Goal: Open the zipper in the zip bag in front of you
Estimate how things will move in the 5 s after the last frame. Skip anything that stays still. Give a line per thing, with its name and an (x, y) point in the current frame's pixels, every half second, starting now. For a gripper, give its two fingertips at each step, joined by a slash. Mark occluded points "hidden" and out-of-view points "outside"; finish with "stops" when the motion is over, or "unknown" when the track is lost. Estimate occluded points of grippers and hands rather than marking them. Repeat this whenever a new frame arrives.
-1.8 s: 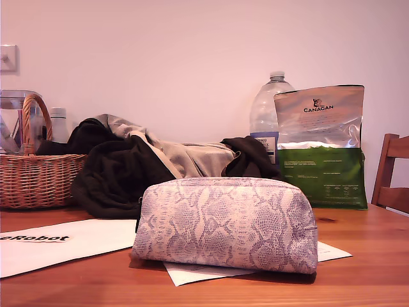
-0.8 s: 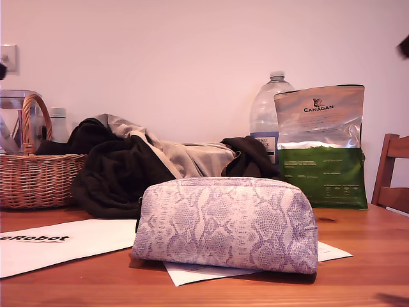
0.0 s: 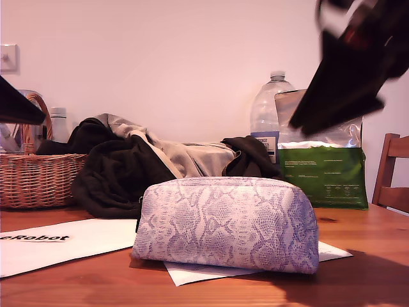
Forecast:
robot's left gripper: (43, 119)/(43, 119) (44, 120)/(44, 120) (55, 140)/(55, 140) (86, 158)/(87, 156) (103, 197)/(107, 198) (119, 222)/(126, 226) (131, 221)/(139, 225) (136, 219)/(144, 222) (132, 218)/(139, 221) (140, 220)/(146, 222) (146, 229)/(149, 230)
robot's right gripper: (291, 128)/(301, 135) (278, 182)/(288, 186) (273, 206)/(281, 206) (271, 211)/(275, 209) stops

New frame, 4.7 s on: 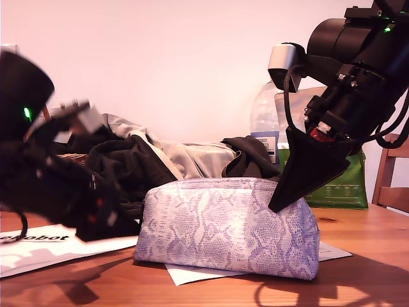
snakeskin-pattern zip bag: (228, 228) (229, 226) (230, 226) (231, 224) (230, 221) (231, 221) (228, 219) (220, 220) stops
robot's left gripper: (139, 233)/(145, 236) (144, 225)/(151, 228) (146, 216)/(152, 218) (152, 215)/(152, 215) (146, 187)/(147, 188) (168, 172)/(169, 172) (199, 150)/(199, 150) (230, 152)/(231, 152) (227, 151)/(235, 153) (210, 135)/(223, 143) (190, 97)/(197, 101)
robot's right gripper: (270, 212)/(275, 210) (271, 212)/(275, 210) (271, 212)/(275, 210) (270, 212)/(275, 210) (270, 212)/(273, 211) (273, 213)/(274, 213) (273, 214)/(274, 214) (269, 215)/(270, 215) stops

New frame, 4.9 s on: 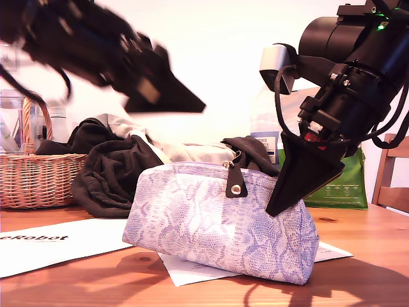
snakeskin-pattern zip bag: (221, 221) (211, 229) (208, 230) (206, 230) (203, 227) (202, 227) (202, 226) (203, 224) (204, 213) (201, 194) (197, 187)
robot's left gripper: (195, 101)/(204, 107) (147, 115)/(148, 116) (155, 167)/(153, 177) (164, 204)/(163, 217) (164, 209)/(164, 211) (162, 210)/(162, 211) (160, 211)/(160, 211) (159, 209)/(159, 209) (174, 182)/(174, 181) (164, 177)/(164, 176) (171, 153)/(171, 152)
robot's right gripper: (268, 215)/(269, 215) (259, 221)/(259, 219) (254, 222)/(254, 220) (253, 221)/(253, 219) (249, 223)/(250, 211) (260, 203)/(266, 193) (235, 92)/(256, 106) (203, 107)/(223, 131) (205, 132)/(222, 160) (215, 145)/(233, 170) (206, 130)/(223, 156)

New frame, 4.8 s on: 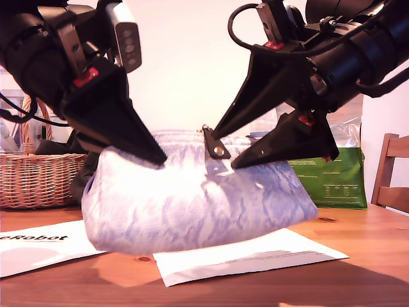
snakeskin-pattern zip bag: (195, 191) (199, 182) (202, 177) (201, 186) (196, 194) (190, 198) (188, 193) (187, 186) (186, 179) (188, 173) (202, 194)
robot's left gripper: (166, 166)/(166, 165) (173, 149)/(173, 148) (173, 149)/(173, 147) (169, 160)/(169, 159) (157, 175)/(157, 175) (153, 178)/(153, 178) (147, 177)/(147, 178) (146, 172)/(146, 172) (153, 161)/(153, 161) (153, 160)/(153, 159) (174, 157)/(174, 157)
robot's right gripper: (212, 140)/(229, 165) (200, 118)/(216, 145) (201, 118)/(208, 132) (205, 125)/(205, 126) (210, 135)/(211, 136) (228, 148)/(229, 149) (254, 167)/(255, 168) (286, 197)/(287, 198) (297, 205)/(298, 205) (284, 191)/(299, 201) (301, 143)/(302, 143)

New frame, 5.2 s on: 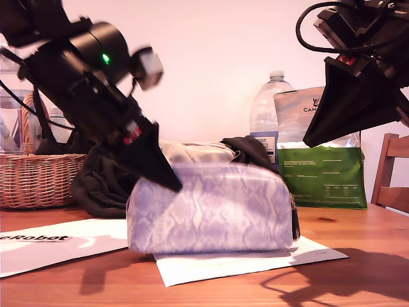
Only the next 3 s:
robot's left gripper: (182, 190)/(182, 190) (182, 194)/(184, 194) (176, 186)/(183, 187) (173, 123)/(177, 121) (162, 99)/(162, 99) (71, 93)/(71, 93) (25, 49)/(25, 49)
robot's right gripper: (305, 144)/(305, 144) (305, 144)/(305, 144) (303, 143)/(304, 143) (308, 137)/(308, 137) (313, 82)/(313, 82) (373, 59)/(374, 59) outside

